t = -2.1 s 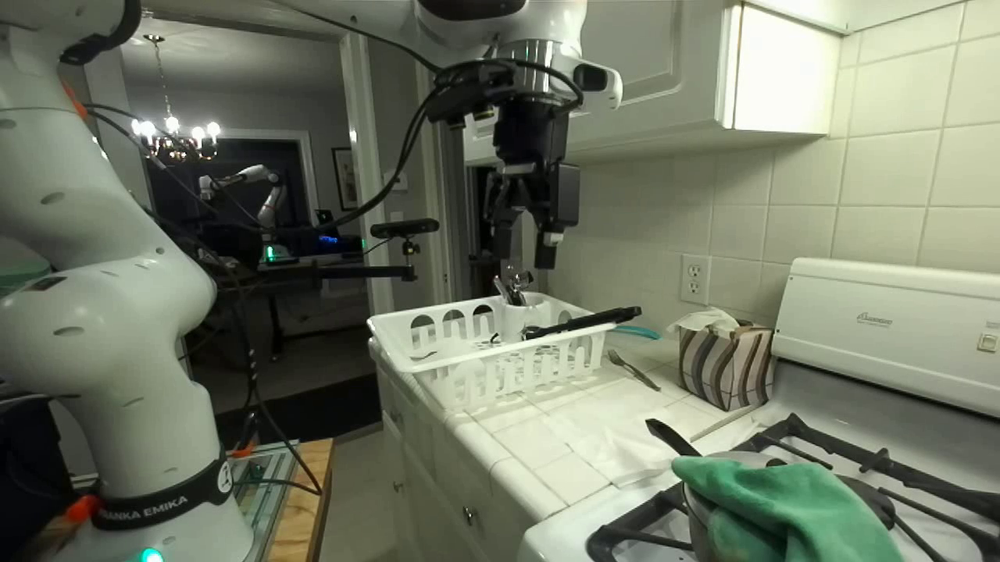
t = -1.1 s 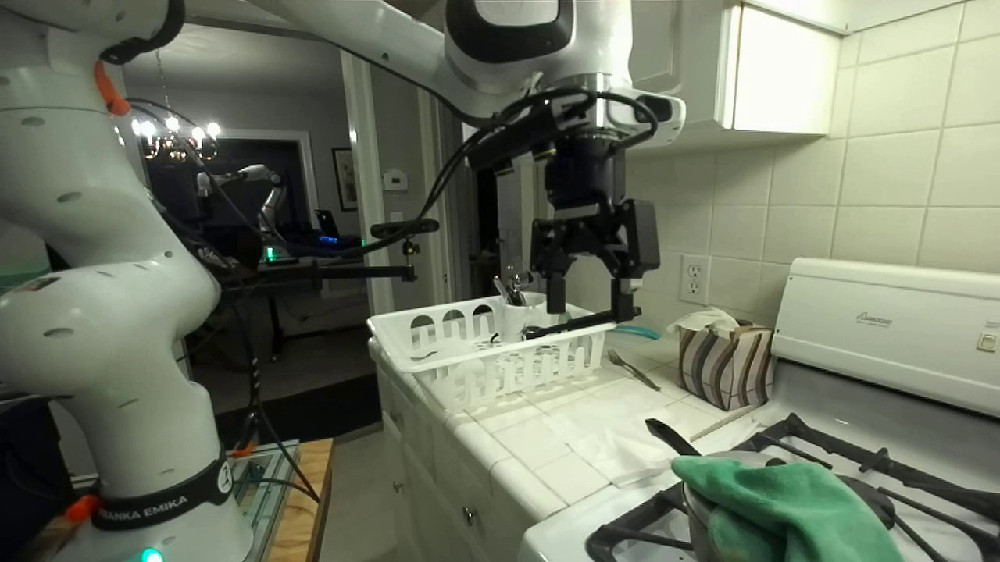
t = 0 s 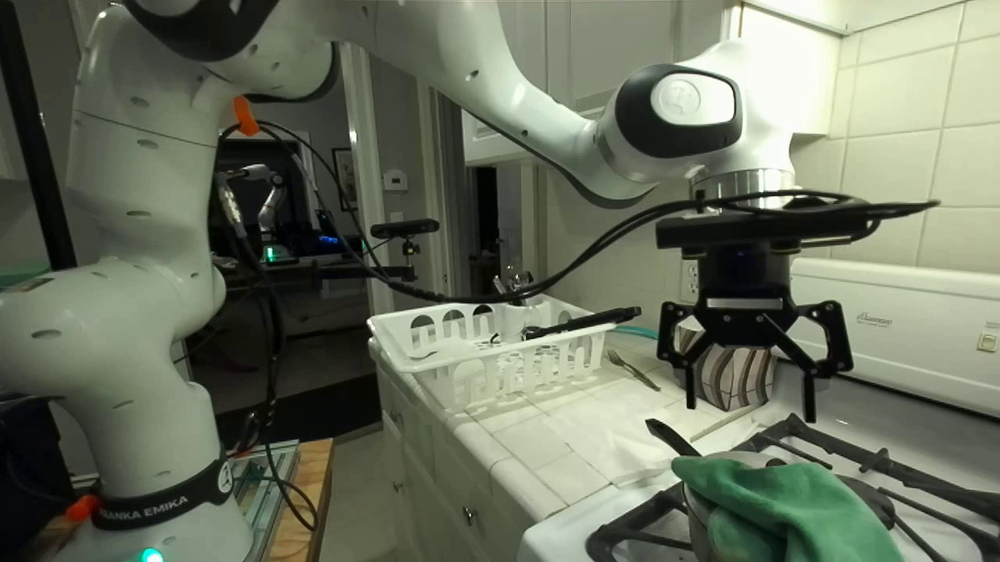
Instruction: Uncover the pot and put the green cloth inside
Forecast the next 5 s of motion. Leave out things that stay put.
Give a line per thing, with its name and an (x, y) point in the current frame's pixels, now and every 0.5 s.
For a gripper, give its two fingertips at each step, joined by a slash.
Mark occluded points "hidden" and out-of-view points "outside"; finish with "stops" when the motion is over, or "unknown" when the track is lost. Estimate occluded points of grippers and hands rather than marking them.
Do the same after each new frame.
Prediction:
green cloth: (786, 515) (786, 515) (786, 515) (785, 515) (792, 502) (752, 455) (678, 390) (614, 336) (600, 335) (589, 352) (572, 387)
silver pot lid with black knob: (781, 496) (781, 496) (781, 496) (780, 496) (783, 476) (746, 427) (682, 365) (627, 314) (614, 311) (602, 330) (583, 366)
gripper: (808, 421)/(699, 410) (838, 460)/(731, 444) (820, 478)/(757, 467) (802, 478)/(770, 472) (791, 459)/(760, 454) (790, 407)/(761, 405) (686, 311)/(665, 313) (619, 290)/(604, 292) (605, 284)/(591, 285) (602, 292)/(588, 293) (590, 346)/(577, 344)

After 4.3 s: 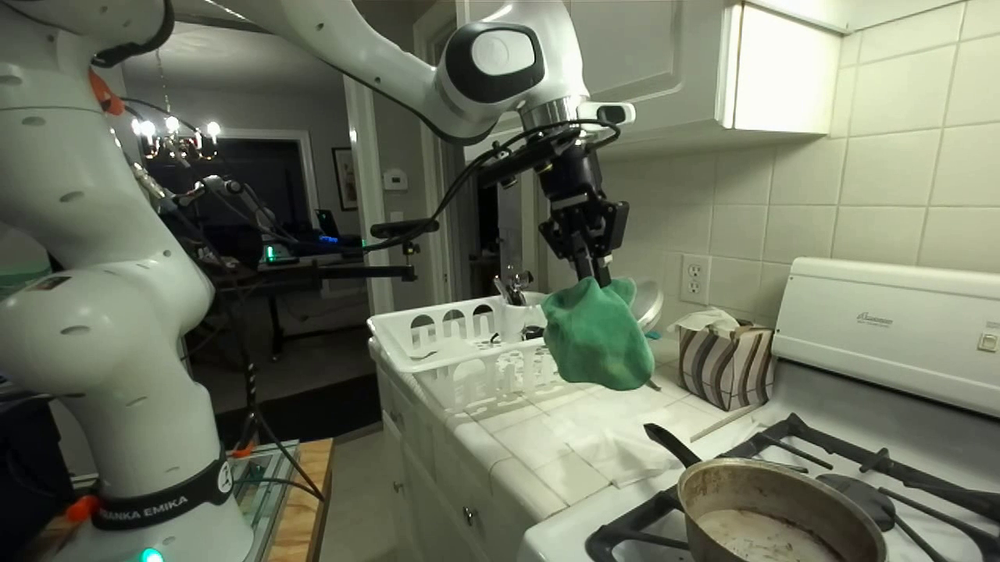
green cloth: (597, 336) (580, 371) (561, 401) (544, 417) (547, 427) (573, 426) (598, 425) (603, 430) stops
silver pot lid with black knob: (611, 312) (592, 349) (571, 382) (551, 403) (556, 412) (580, 408) (603, 403) (614, 422) stops
gripper: (605, 285)/(591, 287) (594, 322)/(580, 321) (576, 366)/(564, 362) (552, 391)/(541, 385) (564, 394)/(554, 389) (581, 391)/(571, 387) (608, 384)/(597, 382) (621, 382)/(605, 379) (634, 374)/(597, 370) (621, 386)/(580, 379) (602, 417)/(567, 406)

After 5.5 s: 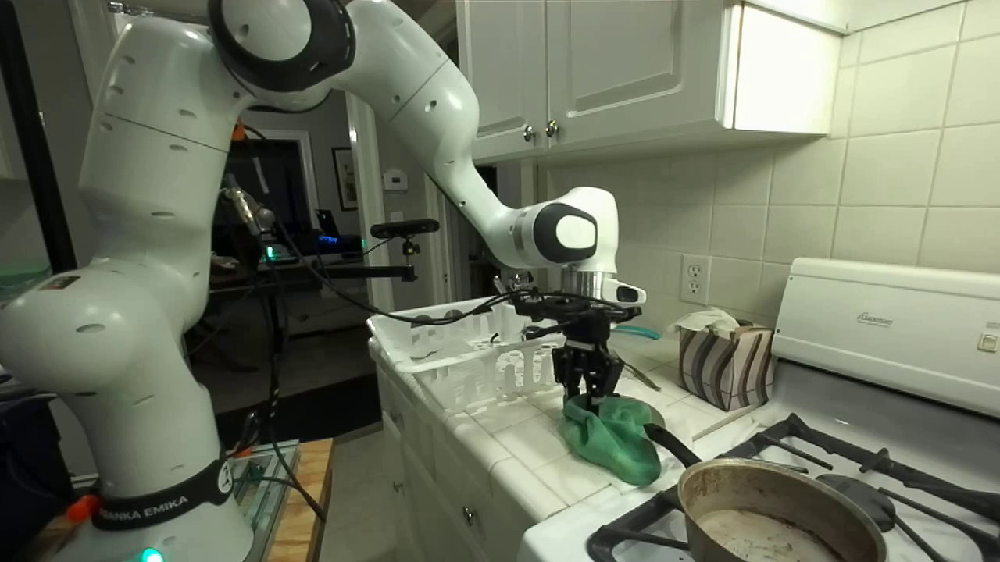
green cloth: (612, 439) (605, 406) (592, 377) (586, 378) (641, 416) (710, 460) (766, 475) (757, 501) (755, 535) stops
gripper: (592, 418)/(576, 412) (589, 378)/(585, 377) (581, 337)/(578, 337) (569, 343)/(567, 343) (594, 385)/(593, 384) (682, 400)/(681, 398) (737, 425)/(736, 421) (732, 464)/(729, 458) (716, 518)/(713, 510) (743, 534)/(728, 502) (767, 483)/(728, 432)

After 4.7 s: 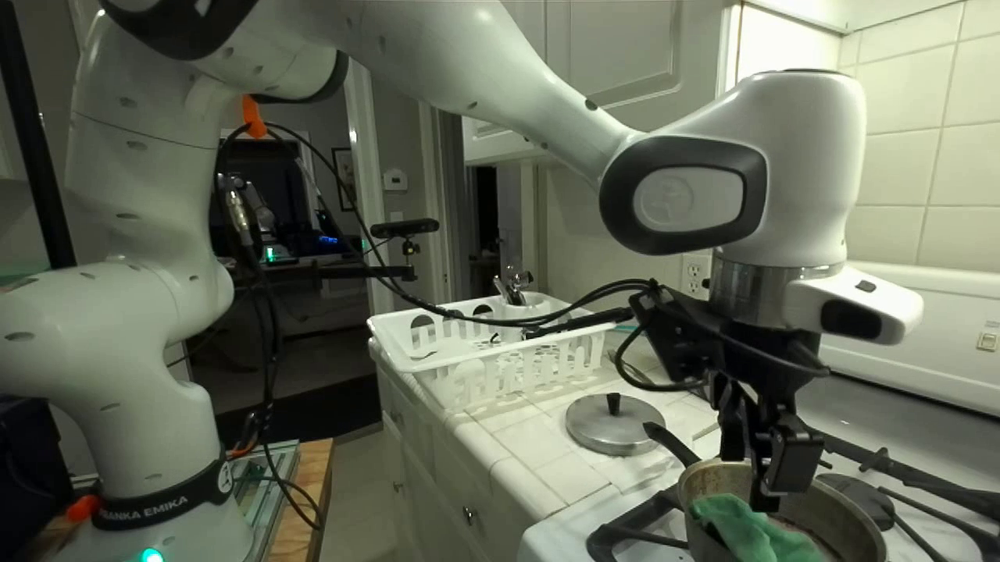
gripper: (762, 512)/(733, 466) (741, 481)/(715, 435) (689, 519)/(685, 471) (701, 546)/(695, 493) (734, 559)/(725, 523) (755, 533)/(753, 529) (752, 514)/(750, 511) (737, 540)/(734, 537) (762, 538)/(726, 500) (770, 469)/(707, 427) (643, 391)/(619, 371)

